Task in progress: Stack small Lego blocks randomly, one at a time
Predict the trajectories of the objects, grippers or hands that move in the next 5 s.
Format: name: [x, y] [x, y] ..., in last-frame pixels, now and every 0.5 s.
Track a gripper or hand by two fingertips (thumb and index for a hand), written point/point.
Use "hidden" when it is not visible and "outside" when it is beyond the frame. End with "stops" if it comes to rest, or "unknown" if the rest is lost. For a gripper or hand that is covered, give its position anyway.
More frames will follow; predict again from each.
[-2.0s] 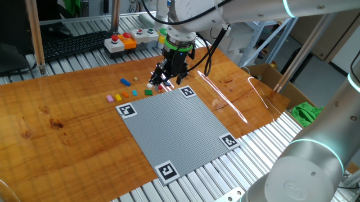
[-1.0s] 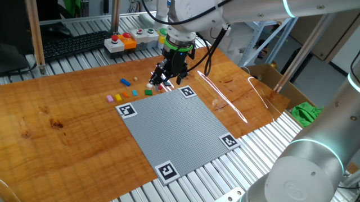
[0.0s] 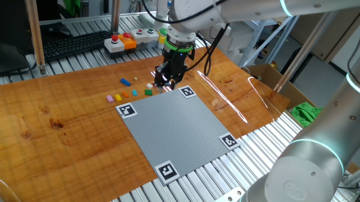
human hand: outside outside outside outside outside outside outside [38, 6]/[41, 10] [39, 4]/[44, 9] [41, 2]/[47, 9] [42, 2]/[48, 10]
gripper: [160, 93]/[172, 89] [164, 93]/[166, 92] [165, 95]/[165, 95] [162, 93]/[162, 93] [159, 89]/[159, 89] [159, 86]/[159, 86] [159, 82]/[159, 82] stops

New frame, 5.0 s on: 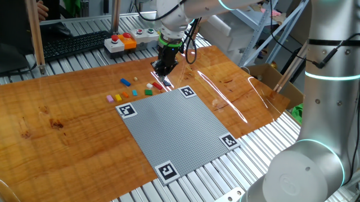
gripper: [161, 81]/[161, 81] [161, 81]/[161, 81] [159, 81]/[160, 81] [156, 83]/[162, 81] [156, 85]/[163, 82] [155, 86]/[162, 84] [156, 88]/[162, 86] stops

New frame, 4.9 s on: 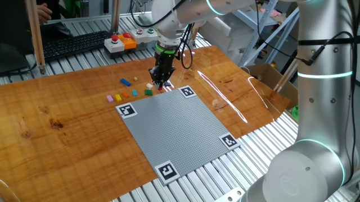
red Lego brick: [157, 86] [157, 86] [157, 86] [157, 86] [159, 89] [163, 96] [167, 102] [168, 106] [173, 110] [175, 113] [176, 115]
gripper: [157, 89]/[160, 88] [156, 88]/[159, 88] [157, 88]/[159, 88] [157, 88]/[159, 88] [160, 92]/[163, 91] [164, 100]/[166, 99] [166, 104]/[169, 103] [168, 107]/[171, 107] [173, 112]/[175, 111] [175, 114]/[177, 114] [177, 116]/[179, 116]

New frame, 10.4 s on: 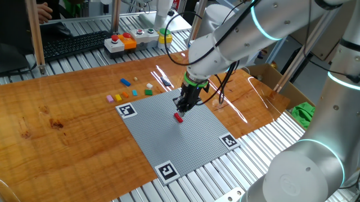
human hand: [46, 3]/[52, 11] [46, 3]/[52, 11] [46, 3]/[52, 11] [46, 4]/[52, 12] [46, 4]/[52, 12] [47, 5]/[52, 13] [47, 5]/[53, 13] [50, 8]/[54, 15] [61, 16]/[68, 17] [80, 27]/[90, 24] [90, 32]/[99, 30]
gripper: [181, 117]/[181, 117] [181, 117]/[181, 117] [181, 113]/[181, 113] [174, 107]/[178, 106] [169, 99]/[172, 98] [163, 94]/[167, 94] [154, 92]/[162, 91] [152, 91]/[161, 91] [157, 95]/[163, 94] [169, 105]/[170, 105] [175, 111]/[175, 111]

